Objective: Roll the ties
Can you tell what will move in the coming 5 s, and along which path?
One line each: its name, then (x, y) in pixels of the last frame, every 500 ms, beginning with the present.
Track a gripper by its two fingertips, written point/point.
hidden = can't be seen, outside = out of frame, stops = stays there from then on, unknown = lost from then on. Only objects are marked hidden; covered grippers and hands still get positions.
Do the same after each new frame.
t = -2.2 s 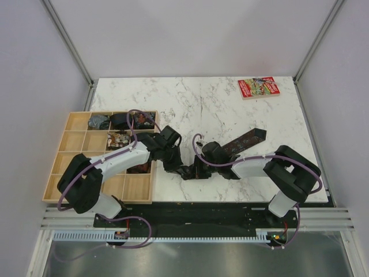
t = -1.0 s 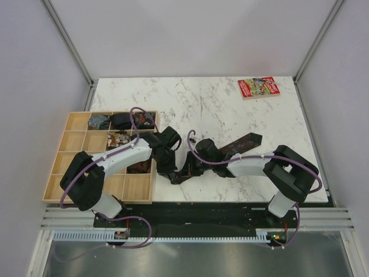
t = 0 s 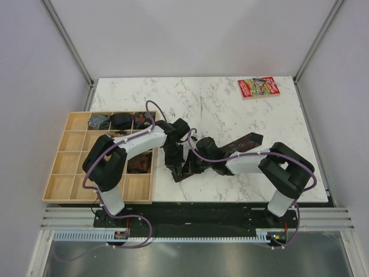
dark patterned necktie: (220, 156) (221, 155) (224, 154) (226, 154) stops
robot's left gripper: (180, 174)/(180, 174) (183, 173)/(183, 173) (184, 170)/(187, 170) (184, 167)/(191, 167) (186, 163)/(195, 163) (185, 151)/(195, 151) (159, 142)/(168, 139) (155, 152)/(163, 149) (158, 152)/(166, 149) (170, 159)/(179, 157) (179, 168)/(190, 164)
robot's right gripper: (180, 172)/(180, 172) (184, 172)/(184, 172) (189, 169)/(189, 169) (194, 164)/(194, 164) (197, 165)/(197, 165) (195, 163)/(195, 163) (178, 163)/(178, 163) (178, 163)/(178, 163) (192, 162)/(192, 162) (195, 162)/(195, 162) (196, 162)/(196, 162)

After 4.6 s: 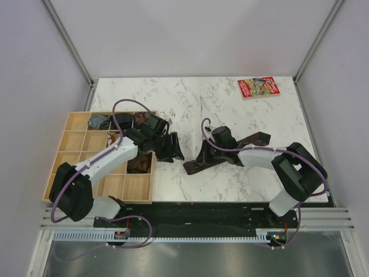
dark patterned necktie: (228, 154) (228, 154) (228, 154) (228, 154) (225, 156) (220, 159) (217, 161) (215, 161) (215, 161) (217, 159) (218, 158)
robot's left gripper: (174, 161)/(183, 158) (180, 168)/(191, 165) (185, 171)/(192, 167) (191, 169)/(191, 169) (184, 168)/(184, 168) (181, 171)/(181, 171) (181, 171)/(181, 171) (185, 170)/(185, 170) (189, 170)/(189, 170) (193, 168)/(193, 168) (192, 163)/(202, 161)
robot's right gripper: (195, 162)/(195, 162) (196, 162)/(196, 162) (197, 163)/(197, 163) (197, 163)/(197, 163) (199, 161)/(199, 161) (192, 166)/(192, 166) (184, 172)/(184, 172) (185, 173)/(185, 173) (188, 173)/(188, 173) (195, 169)/(195, 168) (197, 170)/(198, 170)

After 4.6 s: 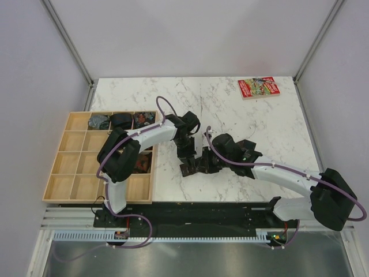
dark patterned necktie: (218, 158) (218, 158) (218, 158) (219, 157) (219, 157) (219, 157) (220, 157) (219, 157) (217, 156) (214, 156) (209, 157)
robot's left gripper: (193, 167)/(194, 167) (192, 162)/(203, 160) (187, 153)/(197, 150) (172, 155)/(182, 152) (170, 165)/(179, 162) (180, 165)/(189, 163) (183, 169)/(191, 166) (189, 171)/(193, 169) (188, 171)/(191, 170) (184, 174)/(187, 173) (183, 174)/(185, 173)
robot's right gripper: (197, 170)/(197, 170) (196, 169)/(196, 169) (189, 164)/(189, 164) (192, 161)/(192, 161) (197, 162)/(197, 162) (198, 163)/(198, 163) (198, 163)/(198, 163) (199, 163)/(199, 163) (201, 163)/(201, 163) (200, 164)/(200, 164) (192, 170)/(192, 170)

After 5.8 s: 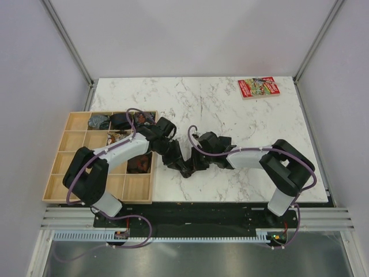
robot's left gripper: (184, 169)/(186, 168) (183, 168)/(185, 167) (180, 165)/(183, 164) (180, 161)/(182, 161) (182, 158)/(189, 156) (181, 153)/(193, 150) (179, 149)/(192, 146) (157, 137)/(168, 132) (153, 145)/(164, 140) (158, 146)/(168, 141) (174, 150)/(185, 147)
robot's right gripper: (187, 170)/(187, 170) (183, 173)/(183, 173) (187, 173)/(188, 173) (200, 165)/(202, 165) (202, 168)/(204, 168) (199, 165)/(201, 164) (188, 157)/(189, 157) (175, 156)/(176, 156) (182, 152)/(182, 152) (193, 153)/(193, 153) (195, 153)/(195, 153)

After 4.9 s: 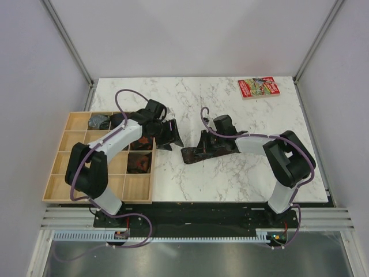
dark patterned necktie: (209, 151) (210, 151) (211, 150) (212, 150) (203, 159) (198, 164) (195, 165) (191, 164) (189, 163) (185, 160) (185, 158)
robot's left gripper: (172, 149)/(183, 145) (180, 159)/(190, 155) (185, 160)/(192, 157) (191, 157)/(192, 156) (180, 168)/(181, 168) (174, 173)/(175, 173) (173, 171)/(173, 170) (173, 167)/(173, 167) (173, 167)/(174, 167) (168, 163)/(170, 163) (174, 157)/(187, 158)
robot's right gripper: (195, 153)/(195, 153) (196, 153)/(196, 153) (197, 153)/(197, 153) (198, 152)/(198, 152) (199, 159)/(199, 159) (189, 167)/(189, 167) (182, 171)/(182, 171) (176, 170)/(176, 170) (177, 171)/(177, 171) (185, 172)/(186, 172) (192, 171)/(192, 171)

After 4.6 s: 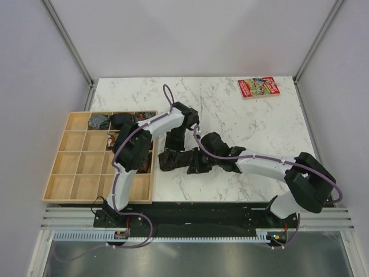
robot's left gripper: (167, 161)/(174, 162) (175, 156)/(188, 157) (169, 145)/(181, 143) (158, 142)/(169, 139) (160, 148)/(171, 146) (161, 158)/(171, 156) (167, 159)/(176, 157) (174, 158)/(176, 157) stops
robot's right gripper: (188, 172)/(188, 172) (192, 170)/(192, 170) (186, 162)/(186, 162) (173, 152)/(173, 152) (179, 157)/(179, 157) (181, 158)/(181, 158) (183, 158)/(183, 158) (184, 159)/(184, 159) (186, 159)/(186, 159) (183, 165)/(183, 165) (177, 166)/(177, 166)

